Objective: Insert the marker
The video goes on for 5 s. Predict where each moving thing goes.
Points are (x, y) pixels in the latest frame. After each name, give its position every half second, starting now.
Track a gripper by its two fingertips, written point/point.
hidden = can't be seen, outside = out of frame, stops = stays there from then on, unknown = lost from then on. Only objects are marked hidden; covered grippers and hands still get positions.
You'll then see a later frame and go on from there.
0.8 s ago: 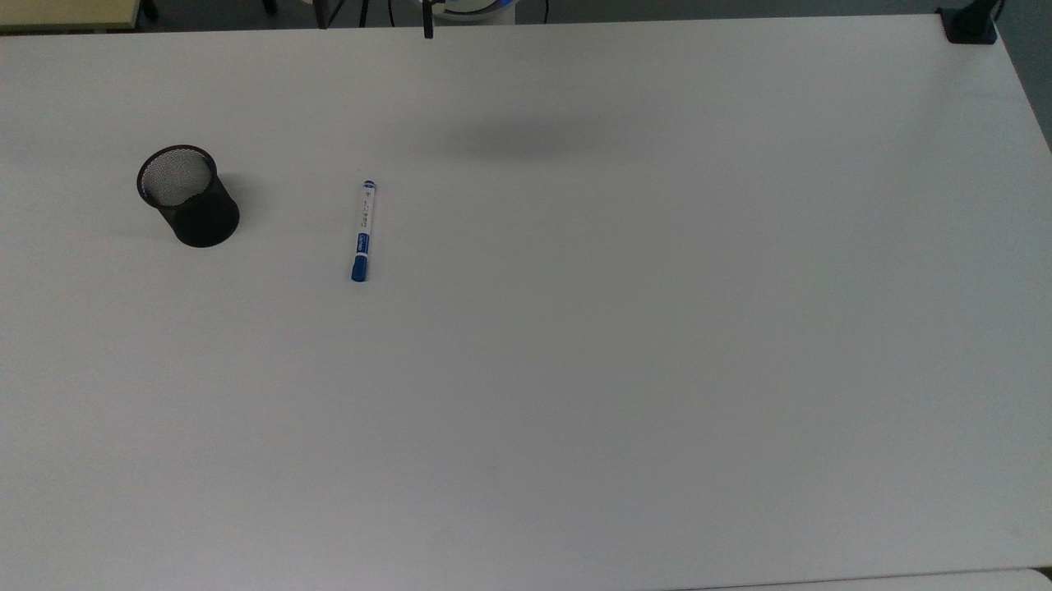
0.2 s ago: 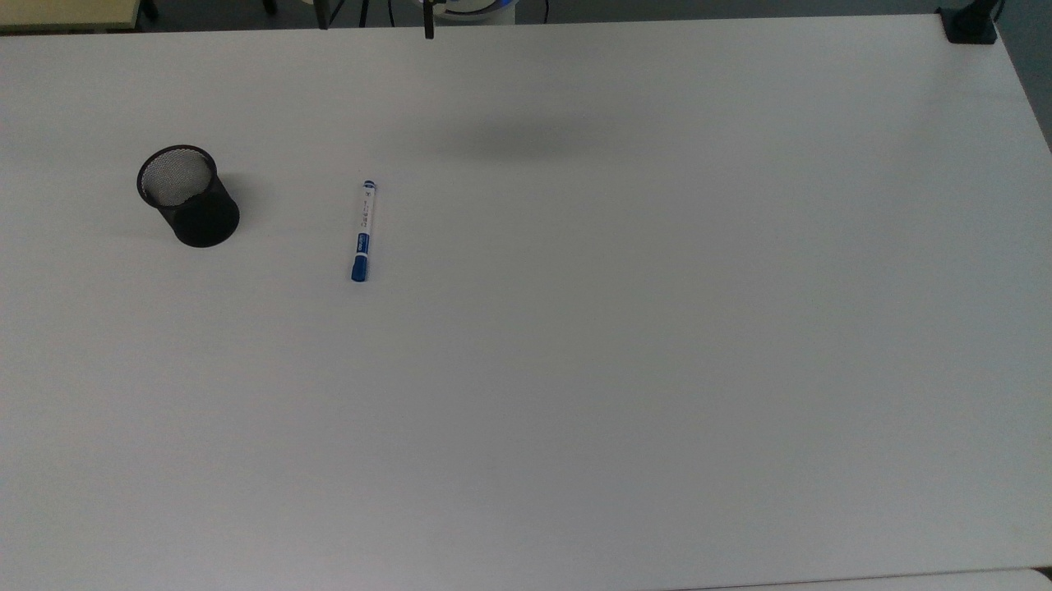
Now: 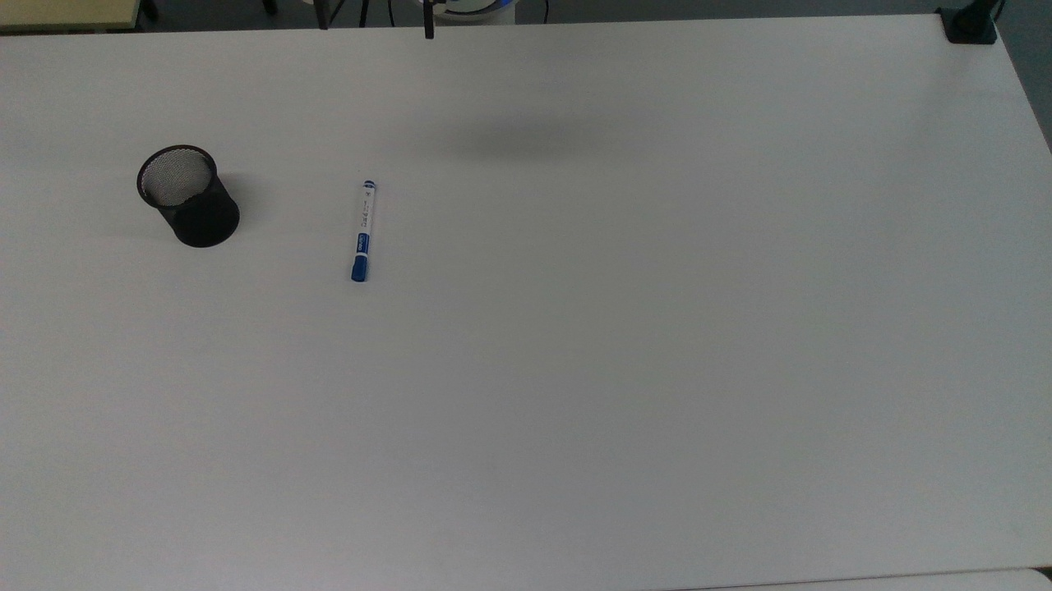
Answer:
blue and white marker: (363, 231) (363, 231) (363, 231) (363, 231) (363, 231) (363, 231) (363, 231) (363, 231) (364, 231) (368, 231) (338, 207)
gripper: (330, 21)/(427, 29) (330, 22)/(427, 30) (329, 22)/(426, 29) (302, 34)/(396, 33) (287, 99)/(374, 97) (267, 185)/(347, 185) (292, 231)/(359, 242) (314, 261)/(375, 274) (340, 270)/(385, 280) (356, 276)/(374, 280) (332, 263)/(347, 266)

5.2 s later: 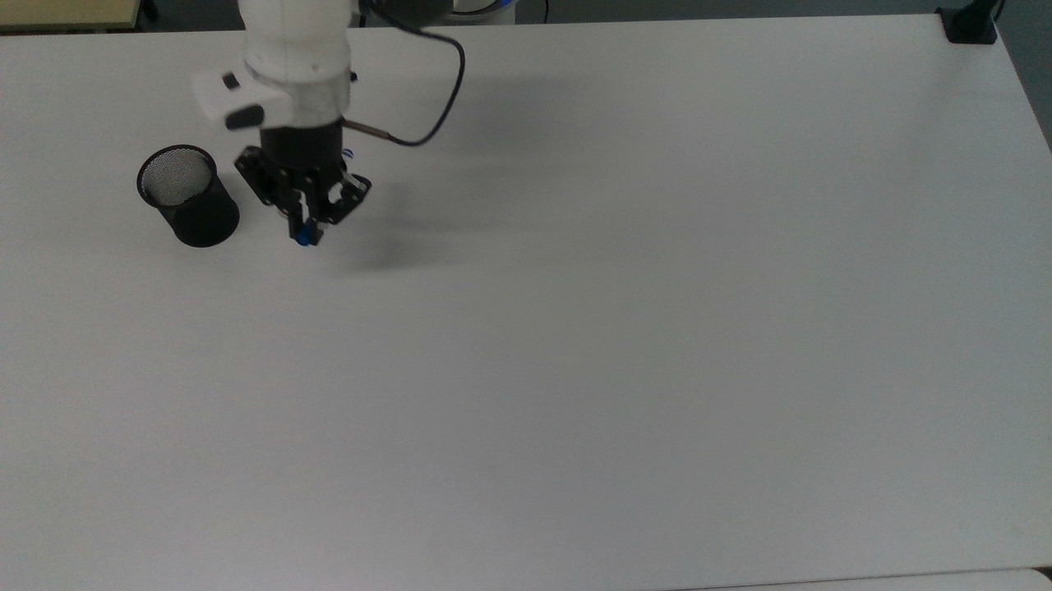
blue and white marker: (325, 197) (243, 145) (144, 135) (138, 184) (157, 193) (186, 203) (199, 207) stops
gripper: (301, 240)/(317, 244) (198, 167)/(215, 174) (93, 149)/(110, 156) (94, 203)/(110, 209) (108, 214)/(125, 220) (112, 210)/(141, 220) (77, 177)/(150, 205) (80, 146)/(162, 179) (181, 96)/(264, 126) (259, 15)/(347, 38) (300, 37)/(393, 49)

